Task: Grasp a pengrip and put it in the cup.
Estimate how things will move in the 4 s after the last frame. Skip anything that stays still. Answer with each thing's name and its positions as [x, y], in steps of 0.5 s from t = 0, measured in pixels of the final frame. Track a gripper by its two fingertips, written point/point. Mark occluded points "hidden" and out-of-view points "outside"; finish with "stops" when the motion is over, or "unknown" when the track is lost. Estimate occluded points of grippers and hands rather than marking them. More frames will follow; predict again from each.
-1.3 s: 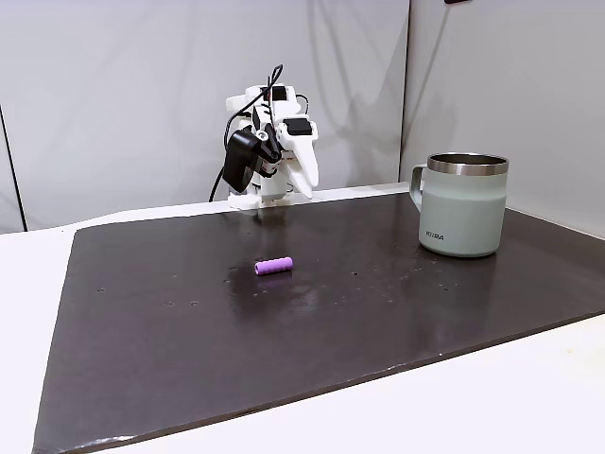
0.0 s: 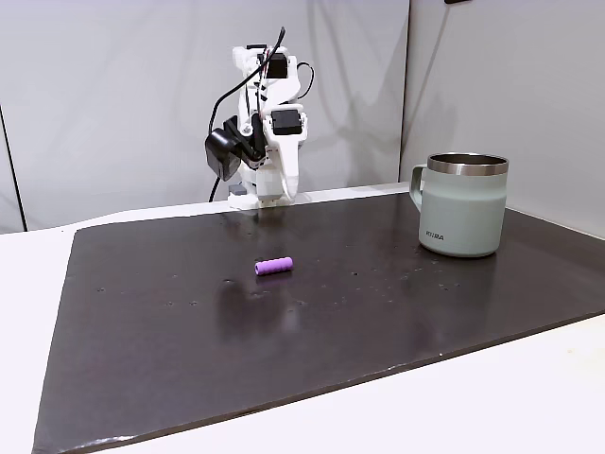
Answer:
purple pen grip: [273, 266] [273, 266] [273, 266] [273, 266] [270, 264] [269, 226] [318, 178] [398, 140] [446, 117]
white robot gripper: [293, 198]/[290, 201] [292, 227]/[290, 223] [269, 238]/[268, 231] [273, 259]/[271, 248] [278, 271]/[275, 261] [275, 232]/[272, 226] [325, 183]/[318, 178] [407, 142]/[394, 140] [457, 118]/[440, 117]

